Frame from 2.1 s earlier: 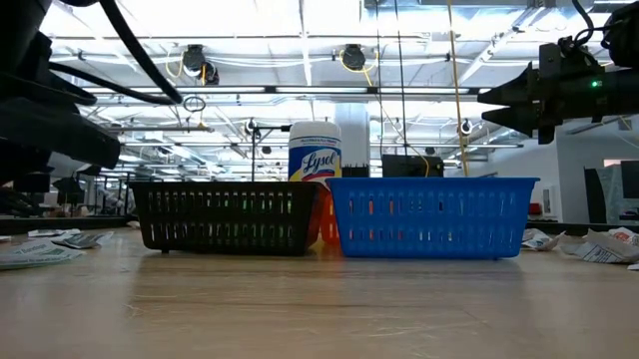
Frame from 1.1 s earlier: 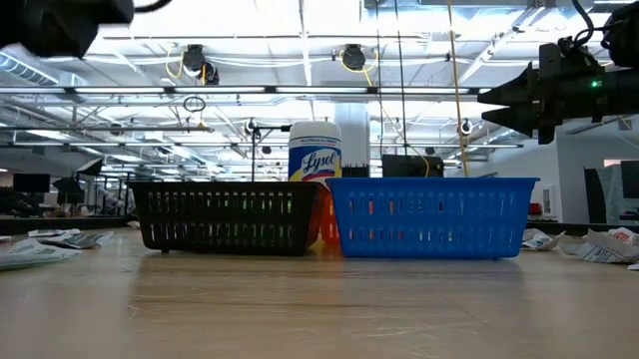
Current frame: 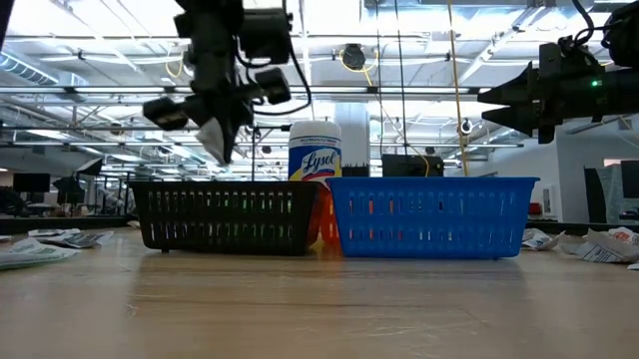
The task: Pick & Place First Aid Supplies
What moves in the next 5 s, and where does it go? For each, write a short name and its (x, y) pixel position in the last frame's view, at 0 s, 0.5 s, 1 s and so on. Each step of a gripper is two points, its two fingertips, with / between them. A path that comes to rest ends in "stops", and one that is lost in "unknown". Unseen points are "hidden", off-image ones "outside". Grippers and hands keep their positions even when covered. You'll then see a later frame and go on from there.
white paper packet: (213, 141) (270, 155) hidden hidden hidden hidden hidden hidden hidden hidden hidden
robot's left gripper: (225, 163)/(225, 163) (274, 173)/(274, 173) (271, 193)/(272, 193) (258, 195)/(285, 192) (225, 163)/(260, 161) (163, 152)/(209, 152) (65, 127)/(140, 125) outside/(84, 149) outside/(65, 248) outside/(15, 273) outside

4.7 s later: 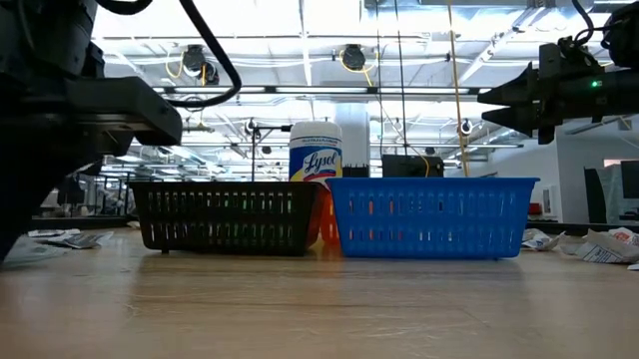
white packet with green print: (20, 251) hidden (60, 128) (164, 140) (204, 159) hidden hidden hidden hidden hidden hidden
robot's left gripper: outside outside (39, 138)/(40, 138) (194, 151)/(194, 151) (214, 165)/(214, 165) (259, 170)/(259, 170) (260, 191)/(260, 191) (254, 194)/(274, 192) (258, 165)/(276, 154) (185, 164)/(186, 153) outside

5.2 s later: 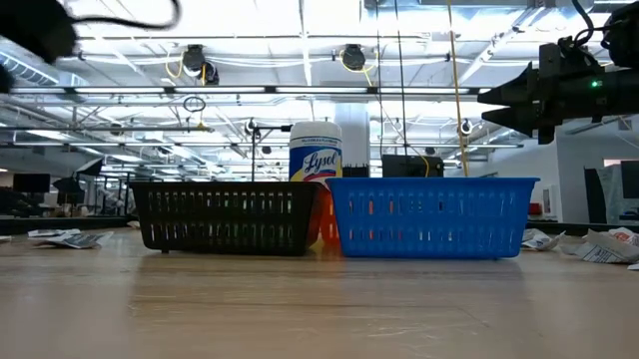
small white sachet: hidden hidden hidden hidden hidden hidden hidden hidden hidden (240, 206) (240, 234)
robot's left gripper: outside outside outside outside outside outside outside (111, 148)/(111, 148) (225, 163)/(225, 163) (239, 199)/(238, 198) (236, 180)/(238, 170)

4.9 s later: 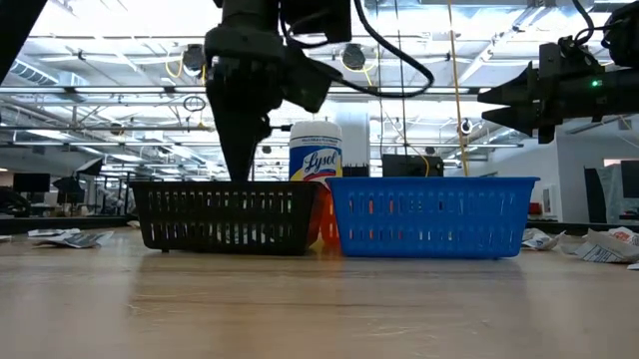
small white sachet: hidden hidden hidden hidden hidden hidden (83, 139) (212, 156) (242, 201) (242, 231) (242, 231)
robot's left gripper: (237, 187)/(236, 179) (168, 171)/(161, 161) (21, 175)/outside outside outside outside (91, 150)/(90, 150) (239, 152)/(239, 152) (242, 196)/(243, 195) (240, 172)/(238, 161) (159, 169)/(132, 158)

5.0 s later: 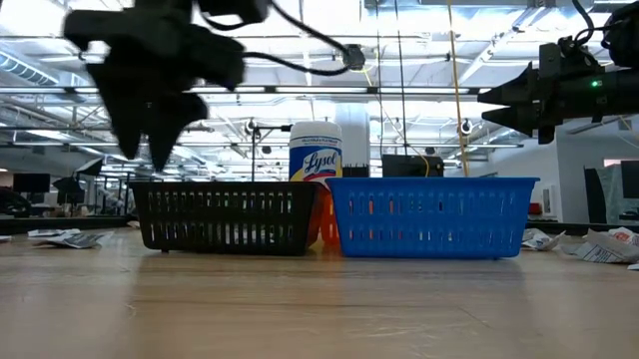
grey printed sachet: (79, 240) (79, 240) (79, 240) (76, 215) (70, 177) (152, 156) (227, 158) (233, 205) (236, 226) stops
robot's left gripper: (159, 169)/(132, 158) (89, 193)/(46, 188) (104, 235)/(67, 240) (79, 241)/(76, 242) (63, 184)/(62, 184) (161, 158)/(161, 158) (221, 164)/(221, 164) (232, 194)/(229, 195) (226, 180)/(221, 179) (207, 169)/(230, 163) (77, 188)/(89, 190)

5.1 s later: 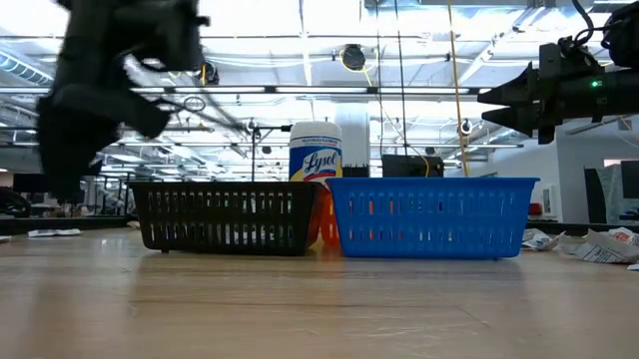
flat white wrapped bandage: (2, 239) hidden hidden hidden (12, 189) (36, 158) (142, 137) (212, 155) (238, 195) (252, 230) (252, 230)
robot's left gripper: (53, 195)/(63, 199) outside outside outside (8, 202)/(8, 202) (20, 153)/(20, 153) (147, 138)/(147, 138) (228, 145)/(228, 145) (250, 185)/(249, 185) (256, 177)/(256, 169) (233, 168)/(249, 161)

